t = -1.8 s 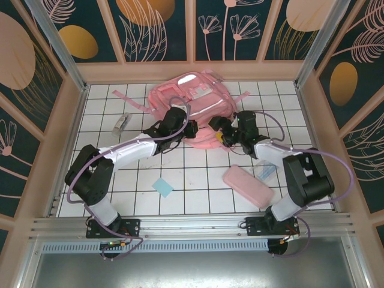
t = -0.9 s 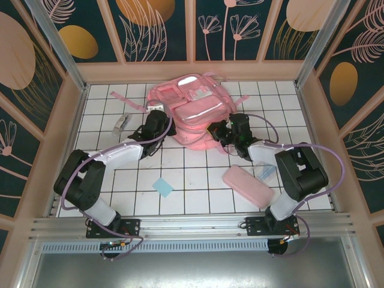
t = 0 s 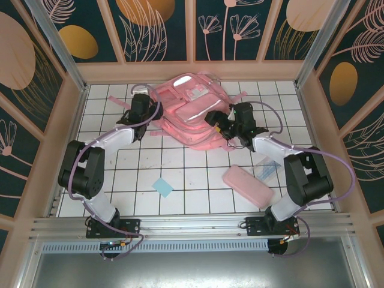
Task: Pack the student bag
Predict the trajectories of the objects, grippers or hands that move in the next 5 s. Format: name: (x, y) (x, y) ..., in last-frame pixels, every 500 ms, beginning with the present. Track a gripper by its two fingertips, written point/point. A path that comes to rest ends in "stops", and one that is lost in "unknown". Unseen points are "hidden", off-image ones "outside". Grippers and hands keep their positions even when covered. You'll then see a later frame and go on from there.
pink pencil case: (248, 186) (248, 186) (248, 186) (248, 186) (248, 186) (248, 186) (248, 186) (242, 183) (218, 171) (213, 169) (210, 174)
robot's left gripper: (146, 108)/(158, 106) (176, 107)/(190, 110) (194, 121)/(204, 128) (194, 124)/(204, 132) (197, 128)/(198, 128) (195, 112)/(195, 113) (199, 109)/(199, 109) (197, 108)/(198, 108) (195, 108)/(196, 108) (189, 102)/(189, 102) (188, 101)/(188, 101)
robot's right gripper: (206, 118)/(216, 127) (231, 117)/(247, 127) (238, 126)/(253, 137) (237, 131)/(253, 141) (235, 136)/(251, 147) (239, 158)/(258, 169) (252, 173)/(270, 188) (238, 172)/(254, 188) (200, 160)/(219, 169) (200, 167)/(219, 160) (206, 169)/(223, 159)

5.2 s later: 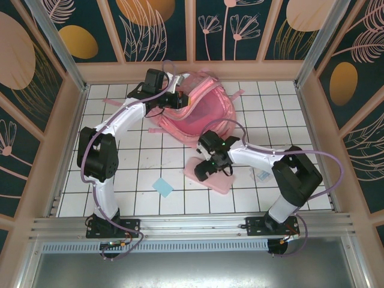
pink pencil case: (208, 175) (202, 182) (200, 186) (196, 190) (196, 190) (205, 162) (210, 122) (206, 114) (206, 115) (206, 117) (196, 113)
robot's right gripper: (202, 176)/(218, 165) (196, 186)/(212, 174) (195, 193)/(210, 178) (193, 200)/(207, 184) (193, 200)/(208, 186) (200, 170)/(217, 160) (205, 127)/(222, 118) (199, 119)/(216, 109) (213, 127)/(227, 125) (214, 127)/(221, 129) (202, 114)/(207, 116)

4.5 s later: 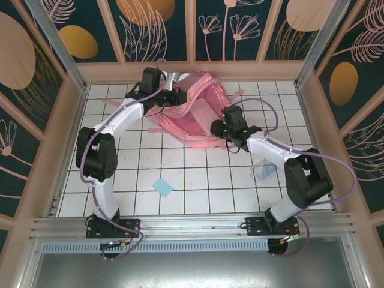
pink pencil case: (206, 117) (196, 113) (186, 108) (182, 107) stops
clear ruler set pouch: (272, 164) (272, 164) (272, 164) (272, 164) (272, 164) (270, 162) (266, 158) (265, 157) stops
robot's right gripper: (214, 127)/(221, 129) (202, 114)/(208, 117) (196, 106)/(202, 108) (235, 119)/(254, 128) (269, 157)/(284, 173) (262, 157)/(276, 170) (267, 159)/(274, 165) (272, 151)/(272, 151) (260, 148)/(278, 159) (258, 151)/(273, 160) (261, 151)/(268, 155)

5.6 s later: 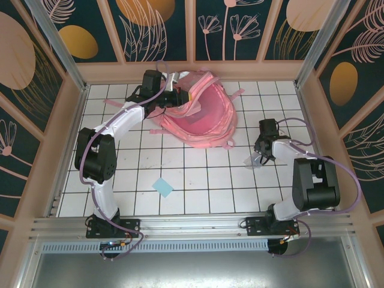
pink backpack: (193, 109) (193, 109) (193, 109) (193, 107) (193, 107) (193, 107) (192, 107) (192, 108) (192, 108) (193, 109) (202, 111)
clear ruler set pouch: (263, 151) (251, 130) (220, 110) (200, 105) hidden hidden hidden hidden hidden hidden hidden
robot's left gripper: (190, 97)/(190, 97) (190, 97)/(190, 97) (189, 96)/(189, 96) (189, 94)/(190, 94) (190, 91)/(190, 91) (190, 91)/(190, 91) (193, 95)/(199, 93) (160, 99)/(170, 93) (155, 117)/(161, 110) (161, 115)/(161, 114) (173, 121)/(173, 121)
robot's right gripper: (262, 148)/(266, 151) (252, 129)/(252, 129) (221, 110)/(221, 110) (200, 103)/(200, 103) (186, 89)/(190, 98) (201, 98)/(209, 107) (209, 116)/(226, 123) (209, 115)/(224, 121) (200, 120)/(216, 125) (190, 127)/(205, 130) (179, 132)/(186, 136)

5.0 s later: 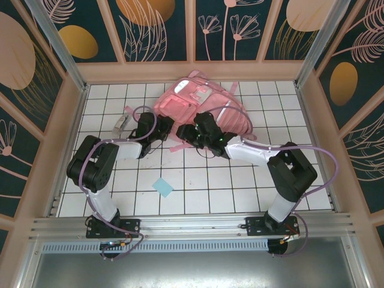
robot's left gripper: (173, 121)/(174, 121) (174, 121)/(174, 120) (172, 121)/(172, 121) (172, 118)/(172, 118) (171, 111)/(172, 111) (170, 111)/(170, 111) (179, 114)/(179, 114) stops
robot's right gripper: (179, 132)/(186, 136) (178, 136)/(183, 140) (176, 133)/(177, 134) (189, 140)/(189, 141) (221, 154)/(222, 154) (222, 145)/(223, 145) (198, 134)/(205, 138) (194, 137)/(201, 141) (194, 138)/(202, 143) (198, 138)/(201, 140) (203, 136)/(204, 136)

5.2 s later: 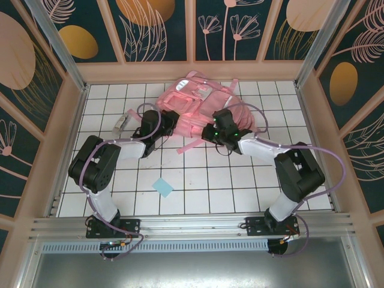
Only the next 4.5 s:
pink backpack: (205, 109) (204, 108) (210, 113) (206, 111) (206, 111) (207, 111) (210, 112) (216, 114) (211, 112) (211, 114)
robot's left gripper: (178, 115)/(178, 114) (177, 112)/(177, 112) (177, 102)/(180, 98) (168, 123)/(174, 114) (184, 124)/(185, 123) (185, 123)/(186, 123) (182, 119)/(182, 119) (173, 99)/(183, 88) (162, 122)/(172, 110) (175, 121)/(175, 120)
robot's right gripper: (205, 133)/(205, 133) (218, 139)/(218, 139) (207, 144)/(207, 144) (183, 133)/(183, 133) (188, 141)/(188, 141) (212, 141)/(212, 141) (228, 138)/(228, 138) (190, 141)/(190, 141) (179, 130)/(180, 130) (191, 146)/(191, 146)

